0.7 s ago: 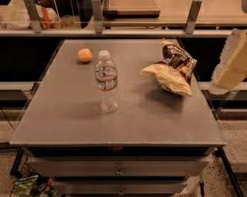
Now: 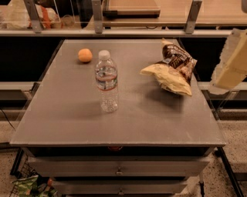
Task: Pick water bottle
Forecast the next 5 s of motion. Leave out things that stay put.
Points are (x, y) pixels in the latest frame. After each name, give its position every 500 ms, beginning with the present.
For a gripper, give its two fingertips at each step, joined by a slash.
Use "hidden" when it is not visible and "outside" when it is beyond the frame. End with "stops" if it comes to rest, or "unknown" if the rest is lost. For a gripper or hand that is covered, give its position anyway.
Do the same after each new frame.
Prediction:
robot gripper: (216, 90)/(245, 50) (201, 82)/(245, 38) (186, 73)/(245, 27) (185, 74)/(245, 26) (184, 74)/(245, 25) (183, 86)/(242, 31) (179, 114)/(228, 54) (171, 136)/(217, 79) (167, 140)/(212, 89) (160, 138)/(205, 90) (146, 136)/(188, 84)

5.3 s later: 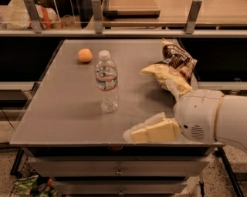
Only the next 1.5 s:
clear plastic water bottle: (107, 82) (107, 82) (107, 82) (101, 82)
robot gripper: (126, 135)/(168, 83) (102, 124)/(145, 76) (83, 108)/(127, 66) (80, 92)/(109, 67)

